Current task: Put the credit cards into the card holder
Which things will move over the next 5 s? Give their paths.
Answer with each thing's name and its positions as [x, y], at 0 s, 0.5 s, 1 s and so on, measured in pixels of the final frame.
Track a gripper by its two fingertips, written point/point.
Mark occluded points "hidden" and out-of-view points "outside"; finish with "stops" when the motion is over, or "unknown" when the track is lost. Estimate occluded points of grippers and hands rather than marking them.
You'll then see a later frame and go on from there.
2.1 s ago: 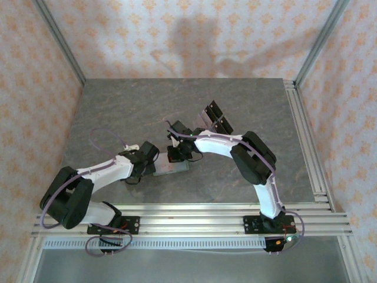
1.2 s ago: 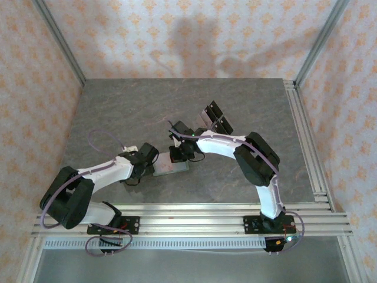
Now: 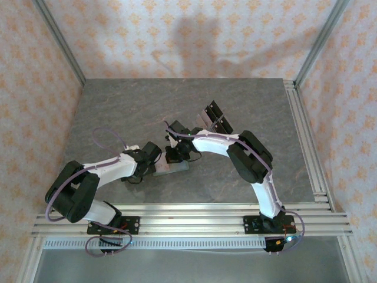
robot's right gripper: [169, 162]/[169, 162] [172, 159]/[172, 159] [177, 158]/[177, 158] [179, 154]/[179, 154] [176, 155]/[176, 155] [176, 157]/[176, 157] [171, 160]/[171, 160] [172, 157]/[172, 157] [173, 159]/[173, 159] [170, 162]/[170, 162] [167, 164]/[167, 164]

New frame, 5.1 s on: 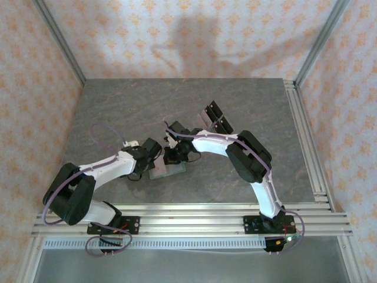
green card holder with clear sleeves: [167, 166] [167, 166] [167, 166] [167, 166] [167, 165] [175, 160] stops
pale pink credit card: [158, 166] [158, 167] [158, 167] [158, 167] [159, 166] [168, 160] stops
robot's left gripper: [124, 168]/[144, 162] [129, 165]/[150, 159] [134, 169]/[154, 164] [134, 169]/[154, 164] [134, 169]/[154, 164] [134, 169]/[155, 164] [137, 164]/[157, 160] [139, 164]/[160, 160] stops
robot's right gripper: [166, 164]/[166, 164] [168, 155]/[172, 155] [176, 155]/[182, 155] [174, 159]/[179, 159] [175, 158]/[175, 158] [188, 156]/[188, 156] [183, 149]/[189, 149] [183, 153]/[189, 152] [183, 154]/[190, 153] [178, 156]/[185, 156] [174, 156]/[181, 157]

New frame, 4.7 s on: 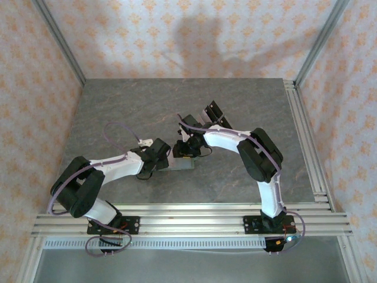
robot's left gripper: [141, 164]/[161, 160] [139, 165]/[159, 161] [144, 170]/[164, 167] [150, 171]/[170, 170] [154, 168]/[174, 167] [149, 166]/[170, 165] [146, 166]/[167, 164] [134, 169]/[155, 165] [133, 164]/[154, 159] [130, 164]/[150, 157] [130, 164]/[151, 158]
robot's right gripper: [176, 157]/[183, 157] [172, 155]/[179, 156] [170, 153]/[177, 155] [169, 153]/[176, 155] [169, 154]/[176, 155] [169, 154]/[176, 155] [172, 137]/[179, 139] [186, 131]/[193, 133] [193, 117]/[201, 116] [197, 120]/[203, 118] [199, 122]/[204, 121]

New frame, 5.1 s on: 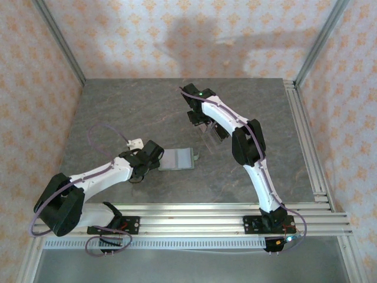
pale pink credit card: [201, 124] [201, 122] [200, 121] [199, 120] [197, 119] [187, 142] [185, 155] [186, 157] [186, 156] [183, 155] [180, 154]
robot's left gripper: [130, 164]/[151, 158] [130, 164]/[151, 158] [131, 163]/[152, 157] [132, 160]/[153, 154] [133, 159]/[154, 154] [143, 159]/[164, 155] [145, 161]/[166, 159] stops
robot's right gripper: [199, 122]/[203, 121] [200, 122]/[201, 122] [199, 120]/[199, 120] [196, 115]/[196, 115] [194, 114]/[194, 114] [192, 147]/[192, 147] [186, 151]/[186, 151] [191, 156]/[191, 156] [190, 154]/[190, 154] [184, 151]/[184, 151] [184, 154]/[184, 154]

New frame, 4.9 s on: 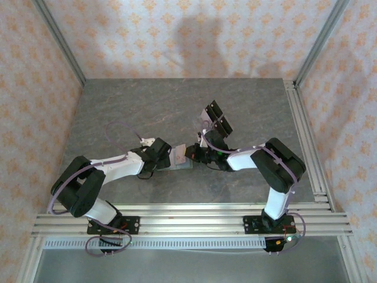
pale pink credit card: [181, 154] [179, 155] [177, 157] [179, 157] [180, 157] [178, 158] [176, 158] [175, 158] stops
robot's left gripper: [143, 163]/[163, 159] [143, 163]/[163, 159] [143, 163]/[163, 159] [143, 163]/[163, 159] [143, 163]/[163, 159] [142, 163]/[163, 160] [142, 163]/[162, 160] [142, 164]/[162, 160] [135, 165]/[155, 161] [127, 169]/[147, 164] [128, 169]/[148, 164]
robot's right gripper: [184, 153]/[184, 153] [183, 155]/[183, 155] [181, 156]/[181, 156] [184, 156]/[184, 156] [184, 157]/[184, 157] [183, 158]/[183, 158] [181, 157]/[181, 157] [180, 157]/[180, 157] [178, 158]/[178, 158] stops

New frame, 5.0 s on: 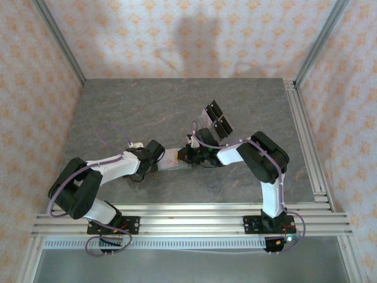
robot's right gripper: [176, 158]/[176, 158] [178, 158]/[183, 160] [184, 151]/[184, 152] [184, 161]/[184, 161] [179, 162]/[180, 162] [179, 161]/[179, 161] [185, 160]/[186, 160] [180, 155]/[180, 155] [180, 157]/[180, 157] [175, 159]/[175, 159] [173, 159]/[173, 159]

